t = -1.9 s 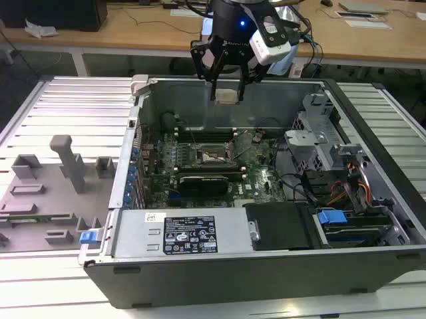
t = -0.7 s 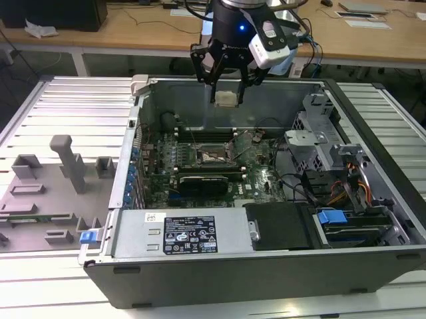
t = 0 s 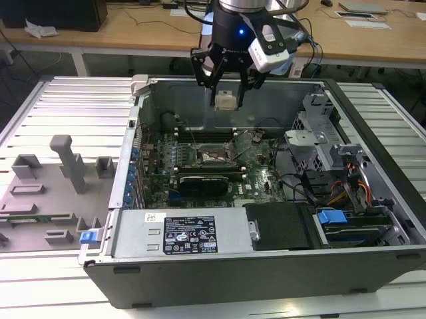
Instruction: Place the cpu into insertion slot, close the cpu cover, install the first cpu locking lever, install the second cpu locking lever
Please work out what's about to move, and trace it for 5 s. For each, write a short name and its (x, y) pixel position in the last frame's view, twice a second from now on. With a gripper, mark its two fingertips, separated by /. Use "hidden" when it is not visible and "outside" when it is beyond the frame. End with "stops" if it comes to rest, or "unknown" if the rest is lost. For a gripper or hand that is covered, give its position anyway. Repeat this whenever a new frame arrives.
square silver CPU: (226, 102) (226, 105) (225, 107) (225, 109) (225, 111) (225, 112) (225, 114) (224, 116) (222, 120) (222, 123) (221, 126)
gripper: (237, 105)/(214, 104) (237, 108)/(214, 107) (237, 109)/(214, 109) (236, 111)/(214, 111) (236, 113)/(214, 112) (236, 115)/(214, 114) (236, 116)/(214, 115) (235, 118)/(213, 117) (233, 123)/(211, 122) (233, 125)/(211, 125) (232, 128)/(211, 128)

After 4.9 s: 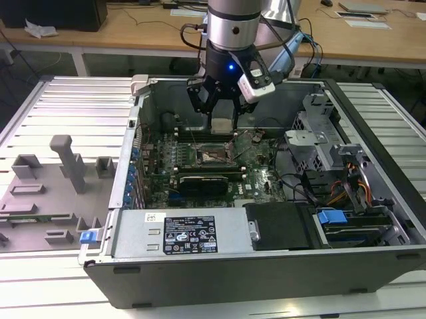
square silver CPU: (222, 126) (220, 130) (220, 130) (220, 131) (220, 132) stops
gripper: (233, 127)/(211, 127) (231, 131)/(209, 130) (231, 132)/(210, 130) (231, 133)/(210, 130) (231, 135)/(211, 130) (231, 136)/(212, 129) (231, 137)/(213, 129) (231, 138)/(214, 129) (230, 140)/(214, 130) stops

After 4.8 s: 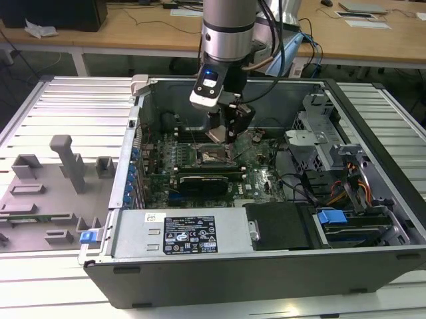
square silver CPU: (219, 134) (219, 135) (219, 137) (219, 138) (219, 139) (219, 141) (219, 143) (218, 144) (218, 146) (218, 148) (217, 150)
gripper: (229, 142)/(216, 130) (228, 143)/(217, 131) (227, 145)/(218, 132) (226, 146)/(219, 132) (225, 148)/(220, 134) (224, 151)/(220, 137) (222, 153)/(220, 139) (222, 152)/(220, 138) (221, 154)/(219, 140) (221, 155)/(219, 142) (220, 158)/(218, 144)

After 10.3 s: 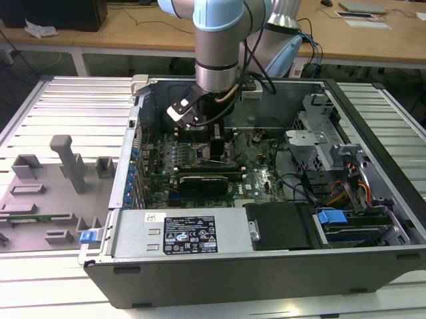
gripper: (216, 161)/(214, 146) (216, 161)/(214, 146) (216, 158)/(214, 143) (216, 156)/(214, 141) (216, 155)/(215, 144) (215, 151)/(215, 148) (215, 149)/(215, 149) (216, 147)/(216, 147) (218, 141)/(218, 141) stops

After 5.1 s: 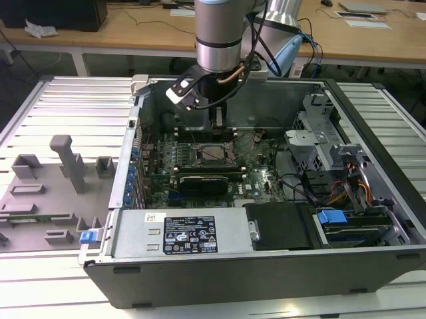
gripper: (217, 140)/(217, 140) (217, 141)/(217, 141) (217, 141)/(217, 141) (217, 141)/(217, 141) (217, 141)/(217, 140) (217, 140)/(217, 139) (221, 140)/(221, 140) (226, 140)/(226, 139) (226, 139)/(226, 138) (230, 139)/(230, 138) (236, 139)/(236, 138)

